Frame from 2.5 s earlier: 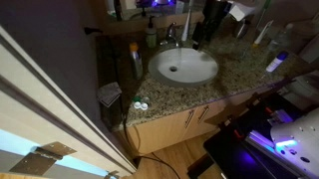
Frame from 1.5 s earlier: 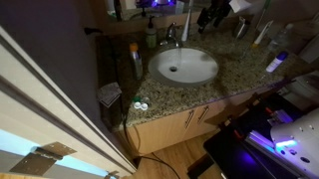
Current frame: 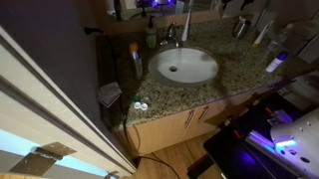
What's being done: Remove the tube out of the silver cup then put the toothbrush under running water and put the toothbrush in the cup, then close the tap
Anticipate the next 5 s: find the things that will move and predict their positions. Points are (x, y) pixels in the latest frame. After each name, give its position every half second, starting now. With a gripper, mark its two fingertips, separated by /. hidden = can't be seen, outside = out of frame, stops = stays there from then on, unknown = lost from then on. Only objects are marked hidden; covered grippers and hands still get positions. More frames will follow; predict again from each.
gripper: (240, 8)/(224, 8) (259, 2)/(242, 1) (257, 9)/(242, 10) (258, 10)/(243, 12) (254, 17)/(239, 19) (248, 19)/(239, 21) (243, 20)/(241, 21) (246, 17)/(245, 18) (246, 14)/(245, 14) (241, 21)/(241, 21) (244, 21)/(241, 22)

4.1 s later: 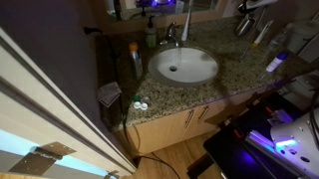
toothpaste tube: (245, 22) (244, 24) (243, 25) (243, 25) (243, 25) (243, 23) (245, 11) (245, 2) (237, 17) (232, 29) (231, 35)
gripper: (245, 16)/(244, 16) (241, 21)/(241, 21) (245, 20)/(240, 22) (250, 15)/(238, 18) (246, 19)/(240, 20) (244, 18)/(243, 18) (252, 1)/(252, 1) outside (232, 3)/(232, 3) (229, 27)/(228, 27) (226, 35)/(222, 36)

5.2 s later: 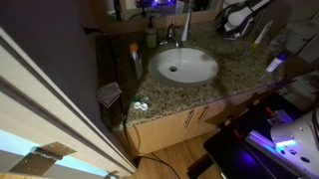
blue toothbrush: (246, 52) (246, 52) (246, 52) (246, 52) (246, 52) (246, 52) (246, 52) (246, 52) (244, 50) (242, 43) (233, 41)
gripper: (228, 32)/(221, 34) (243, 21)/(229, 24) (251, 22)/(236, 26) (257, 36)/(241, 36) (259, 39)/(243, 39) (256, 47)/(242, 45) (254, 47)/(241, 45) (248, 47)/(243, 45) (245, 46)/(244, 46) (242, 38)/(241, 38) (246, 26)/(244, 26)

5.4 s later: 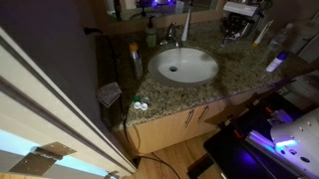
blue toothbrush: (225, 39) (216, 44) (206, 46) (196, 48) (188, 50) (187, 48) (186, 48) (188, 47) (192, 46) (195, 45) (202, 41)
gripper: (229, 36)/(228, 36) (221, 41)/(220, 40) (207, 47)/(206, 47) (205, 49)/(204, 49) (198, 47)/(197, 46) (197, 47)/(196, 46) (197, 46)/(196, 45) (197, 46)/(196, 46) (197, 46)/(196, 46) (202, 45)/(201, 44) (215, 40)/(215, 39)

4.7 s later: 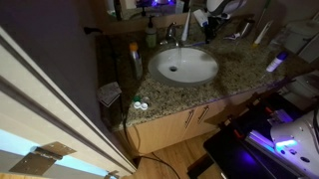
blue toothbrush: (196, 44) (205, 40) (214, 40) (215, 39) (216, 39) (216, 39) (217, 38) (224, 32) (246, 13) (250, 11) (251, 12)
gripper: (207, 43)/(206, 42) (215, 40)/(215, 39) (225, 41)/(224, 40) (224, 41)/(222, 37) (219, 42)/(213, 35) (215, 42)/(212, 38) (213, 40)/(213, 40) (219, 35)/(218, 34) (240, 8)/(240, 7) outside outside

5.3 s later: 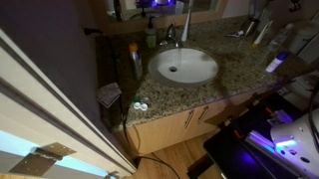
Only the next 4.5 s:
blue toothbrush: (252, 12) (250, 18) (250, 20) stops
gripper: outside outside (251, 6)/(251, 6) (250, 10)/(251, 8) (261, 10)/(259, 3) outside outside outside (254, 3)/outside (237, 5)/(216, 1)

